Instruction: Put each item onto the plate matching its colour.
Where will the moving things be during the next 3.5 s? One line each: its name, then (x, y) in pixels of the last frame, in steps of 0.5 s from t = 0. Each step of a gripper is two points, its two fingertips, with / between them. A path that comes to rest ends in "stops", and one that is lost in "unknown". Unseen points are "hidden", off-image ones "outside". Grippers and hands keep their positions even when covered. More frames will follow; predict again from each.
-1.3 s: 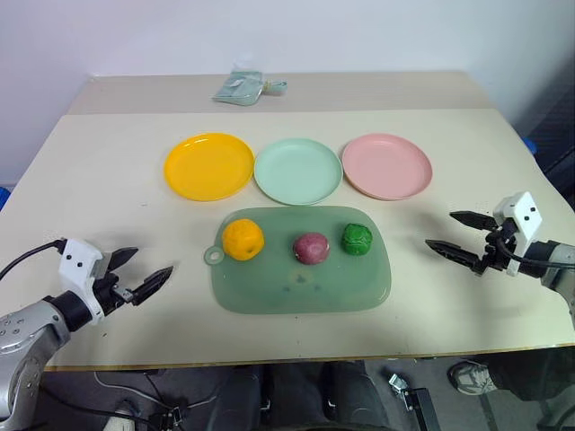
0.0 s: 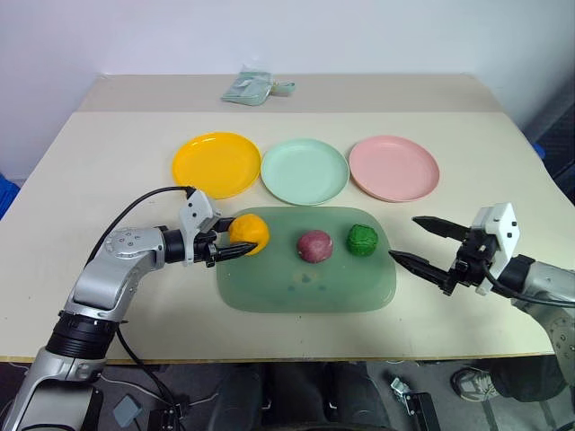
yellow clay ball: (248, 234) (218, 181) (200, 162) stops
dark pink clay ball: (314, 247) (314, 247) (314, 247) (311, 247) (371, 187) (392, 179) (397, 180) (401, 180)
green clay ball: (362, 240) (362, 240) (362, 240) hidden (362, 240) (362, 240) (332, 202) (301, 170)
left gripper: (258, 244)/(239, 218) (232, 185)/(212, 170) (208, 141)/(182, 135) (253, 251)/(235, 216) (272, 268)/(252, 230) (273, 262)/(248, 227) (251, 244)/(222, 215) (230, 229)/(197, 206)
right gripper: (388, 251)/(411, 218) (344, 252)/(365, 214) (307, 259)/(326, 215) (298, 256)/(309, 227) (356, 193)/(366, 172) (356, 209)/(375, 180) (320, 194)/(338, 169) (286, 177)/(303, 160)

